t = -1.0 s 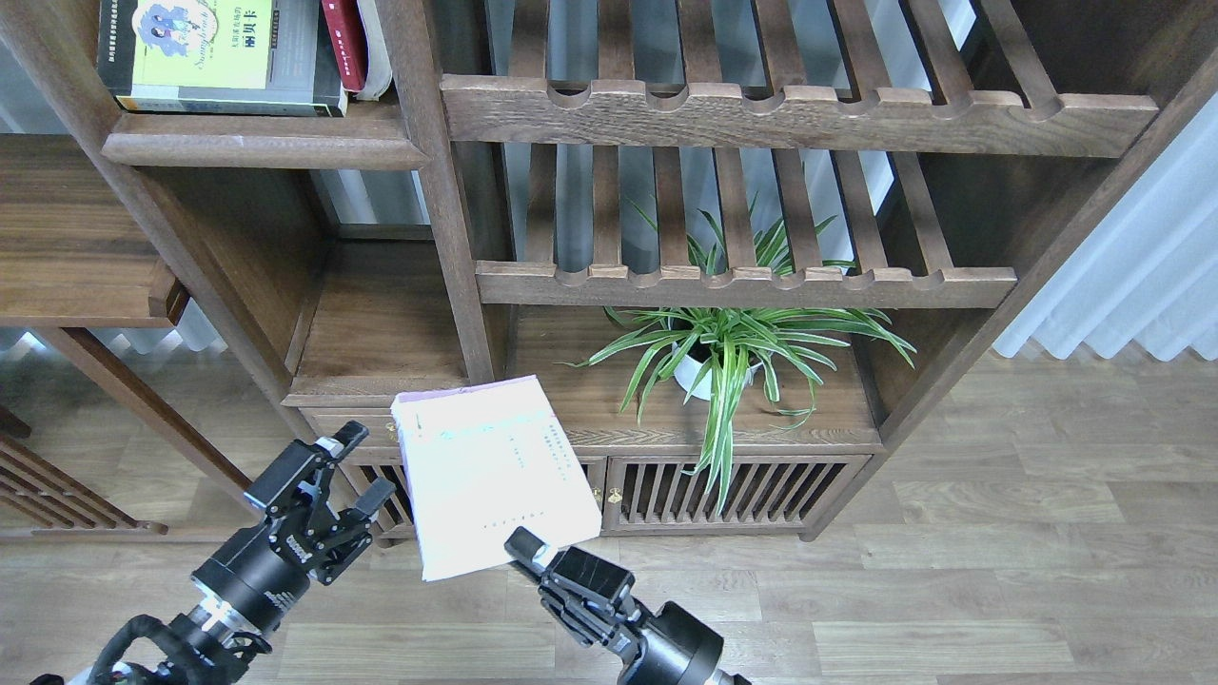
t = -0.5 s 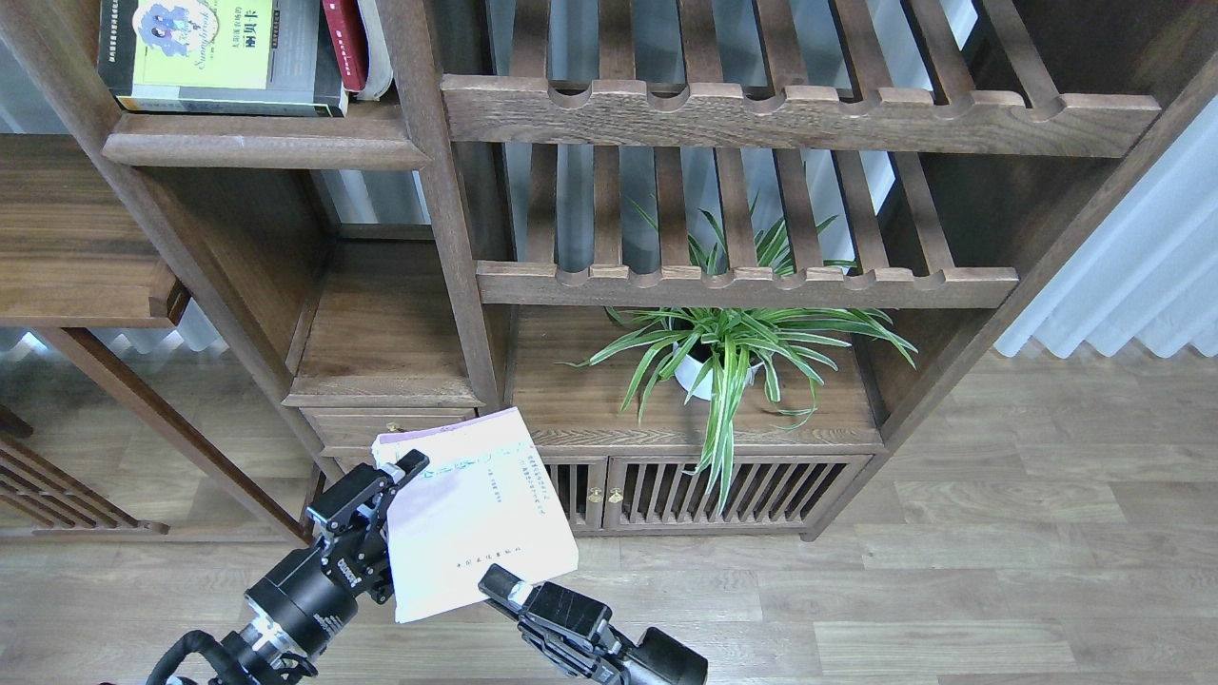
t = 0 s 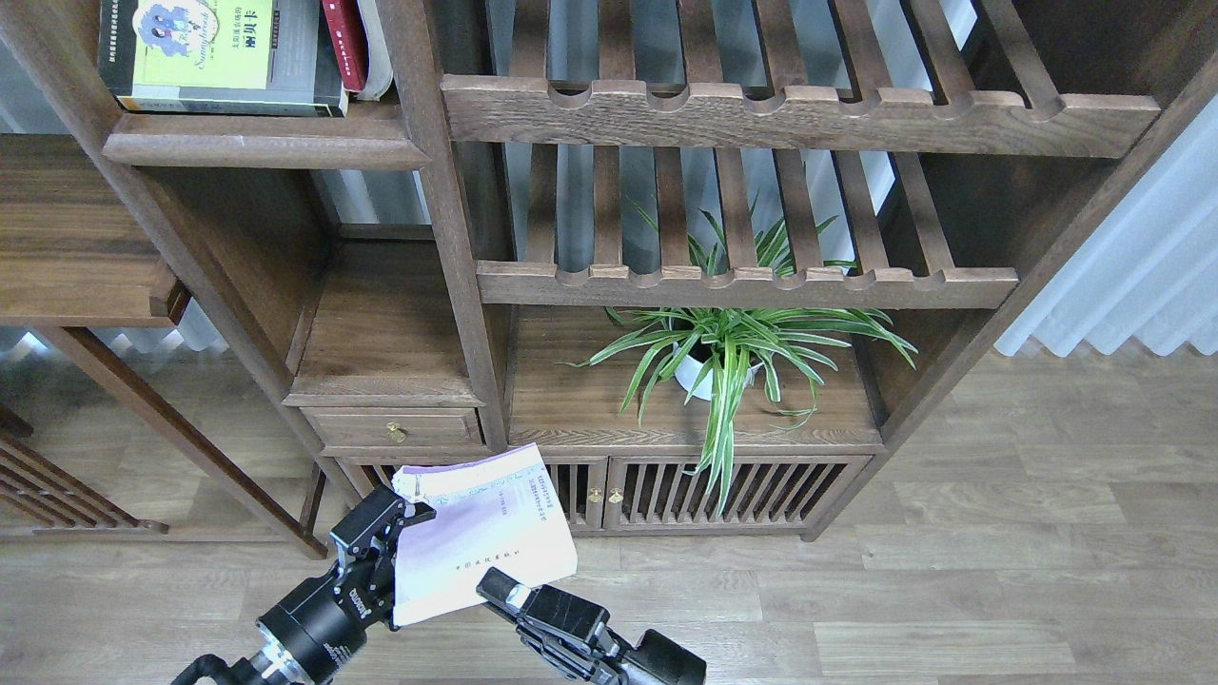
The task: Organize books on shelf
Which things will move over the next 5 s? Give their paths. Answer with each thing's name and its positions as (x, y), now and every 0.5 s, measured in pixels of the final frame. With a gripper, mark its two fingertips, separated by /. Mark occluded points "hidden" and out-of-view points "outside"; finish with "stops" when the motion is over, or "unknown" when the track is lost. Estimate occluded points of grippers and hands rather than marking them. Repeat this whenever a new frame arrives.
pale lavender book: (480, 535) (409, 529) (223, 471) (84, 322) (109, 165) (128, 37) (161, 10) (198, 3) (267, 12) (268, 49) (213, 57)
robot's left gripper: (469, 507)/(472, 509) (365, 484)/(369, 487) (227, 480)/(230, 483) outside/(4, 261) outside outside outside outside outside outside/(297, 3) (197, 5)/(259, 86)
robot's right gripper: (485, 572)/(471, 593) (534, 555)/(477, 647) (562, 536)/(505, 621) (567, 538)/(512, 621) (569, 537)/(514, 620) (574, 530)/(519, 611) (574, 529)/(519, 610) (609, 424)/(549, 496) (610, 413)/(548, 485) (622, 396)/(558, 466) (622, 395)/(558, 465)

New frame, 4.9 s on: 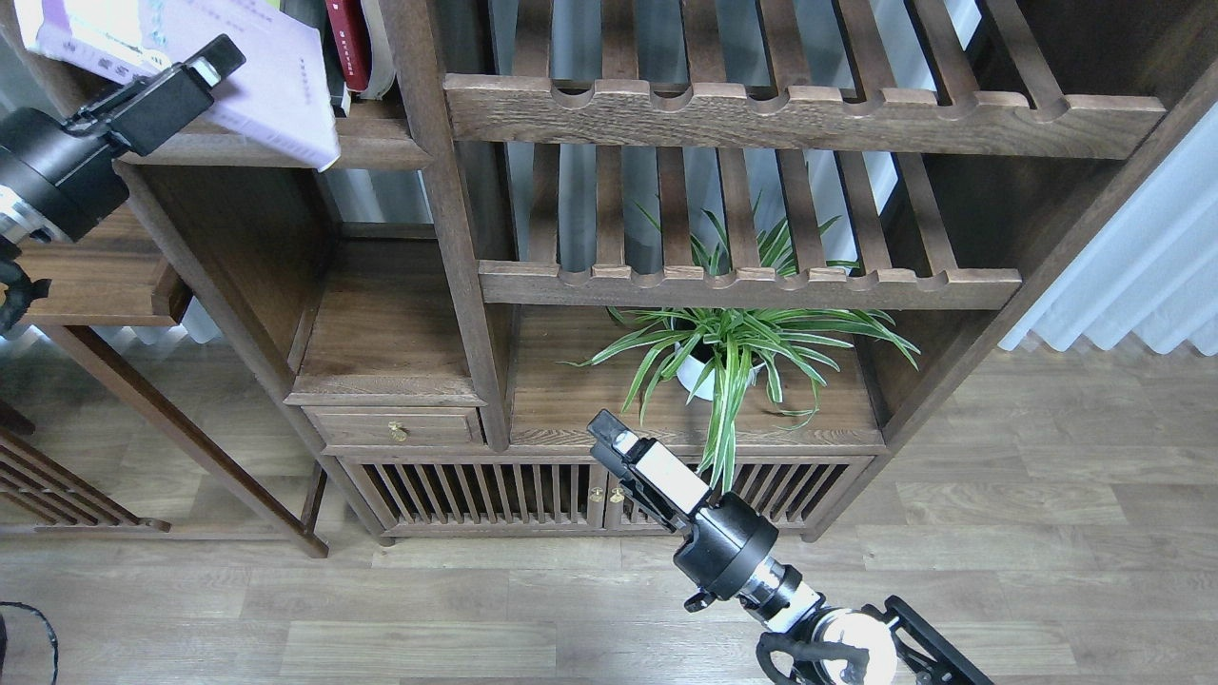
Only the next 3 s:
pale lavender book: (206, 61) (254, 37) (281, 15) (289, 7) (316, 21) (331, 30) (320, 36)
yellow-green illustrated book: hidden (202, 36) (202, 36) (202, 36) (216, 33) (226, 27) (208, 36)
robot's left gripper: outside/(262, 94) outside outside outside outside outside outside/(307, 89)
robot's right gripper: (622, 395)/(558, 465) (623, 395)/(558, 465) (622, 395)/(558, 465) (629, 387)/(563, 455) (629, 384)/(563, 453) (645, 336)/(572, 403) (643, 326)/(570, 394)

